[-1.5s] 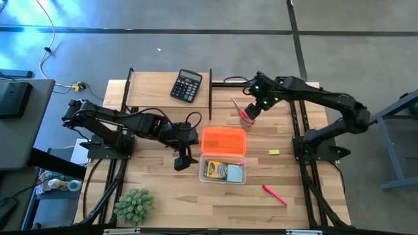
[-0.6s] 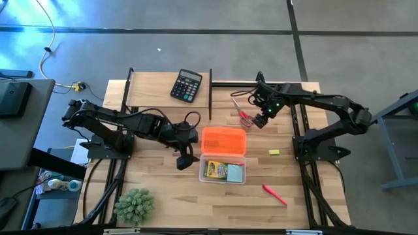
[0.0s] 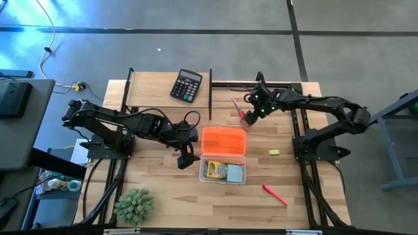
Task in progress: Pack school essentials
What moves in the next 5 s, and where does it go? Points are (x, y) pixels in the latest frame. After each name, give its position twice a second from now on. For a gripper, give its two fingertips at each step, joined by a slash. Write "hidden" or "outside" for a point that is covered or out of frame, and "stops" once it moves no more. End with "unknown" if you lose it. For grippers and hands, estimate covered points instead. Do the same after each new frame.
red-handled scissors: (243, 114) (244, 115) (245, 115) (245, 115) (246, 115) (246, 115) (248, 113) (250, 111) (247, 116) (241, 137) (236, 150)
robot's right gripper: (246, 119)/(252, 115) (245, 122)/(250, 119) (245, 124)/(251, 121) (246, 125)/(251, 122) (247, 125)/(252, 122) (248, 124)/(253, 122) (252, 124)/(252, 124) (253, 121)/(254, 121) (249, 121)/(249, 121) (242, 143)/(242, 143) (241, 157)/(241, 157)

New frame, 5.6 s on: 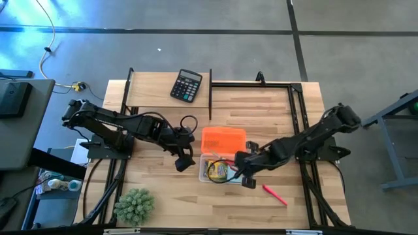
robot's right gripper: (239, 168)/(239, 168) (239, 172)/(239, 172) (237, 168)/(237, 167) (238, 168)/(238, 166) (239, 170)/(239, 164) (245, 168)/(246, 162) (248, 165)/(249, 160) (246, 167)/(248, 161) (252, 161)/(254, 155) (257, 146)/(261, 141) (264, 164)/(269, 160)

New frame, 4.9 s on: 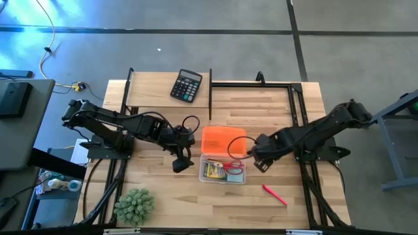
pink pen: (274, 195) (274, 195) (274, 195) (274, 195) (274, 195) (275, 196) (275, 196) (268, 197) (250, 190) (235, 179) (229, 175)
robot's left gripper: (190, 148)/(193, 164) (190, 148)/(193, 164) (189, 148)/(194, 164) (189, 148)/(194, 163) (189, 148)/(194, 163) (189, 148)/(195, 163) (189, 148)/(195, 163) (189, 148)/(193, 164) (190, 142)/(193, 158) (190, 132)/(195, 147) (188, 131)/(193, 146)
robot's right gripper: (265, 160)/(269, 156) (269, 177)/(273, 173) (269, 190)/(273, 186) (268, 193)/(272, 188) (269, 195)/(272, 190) (271, 196)/(274, 191) (274, 192)/(274, 192) (267, 196)/(267, 196) (245, 189)/(245, 188) (231, 177)/(232, 177) (223, 165)/(223, 164)

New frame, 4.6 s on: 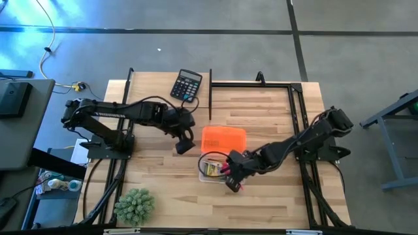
pink pen: (233, 177) (228, 175) (224, 174) (225, 176) (225, 179) stops
robot's left gripper: (189, 131)/(194, 146) (188, 131)/(193, 146) (187, 137)/(193, 152) (186, 143)/(192, 158) (185, 145)/(191, 161) (186, 145)/(190, 161) (187, 145)/(190, 161) (190, 145)/(194, 161) (202, 144)/(204, 161) (197, 134)/(198, 152) (182, 120)/(182, 139)
robot's right gripper: (229, 175)/(230, 174) (221, 164)/(221, 163) (221, 174)/(221, 173) (226, 174)/(226, 173) (225, 176)/(226, 171) (225, 168)/(226, 163) (235, 149)/(239, 145) (244, 135)/(248, 131) (246, 129)/(250, 125) (244, 128)/(249, 123) (249, 120)/(255, 115)

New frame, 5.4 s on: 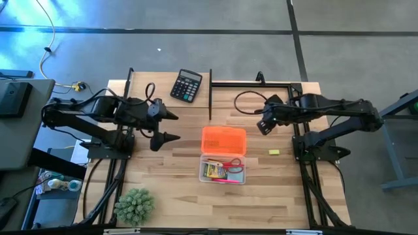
robot's right gripper: (263, 120)/(270, 115) (269, 134)/(276, 128) (273, 149)/(278, 141) (274, 156)/(276, 147) (273, 156)/(274, 147) (272, 158)/(274, 149) (274, 157)/(276, 149) (274, 156)/(275, 154) (273, 156)/(274, 155) (271, 158)/(272, 157) (268, 160)/(268, 160)

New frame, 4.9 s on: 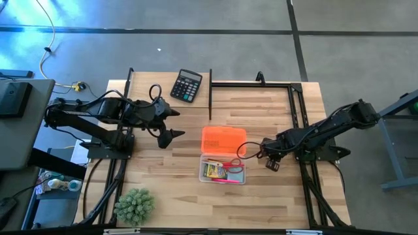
yellow eraser: hidden hidden hidden hidden hidden hidden hidden hidden hidden (235, 159) (232, 171)
robot's right gripper: (271, 158)/(271, 158) (262, 160)/(262, 159) (264, 165)/(270, 162) (264, 166)/(270, 164) (263, 166)/(269, 165) (264, 166)/(268, 166) (266, 165)/(266, 165) (266, 165)/(266, 165) (261, 163)/(261, 163) (245, 157)/(245, 157) (235, 175)/(235, 175)

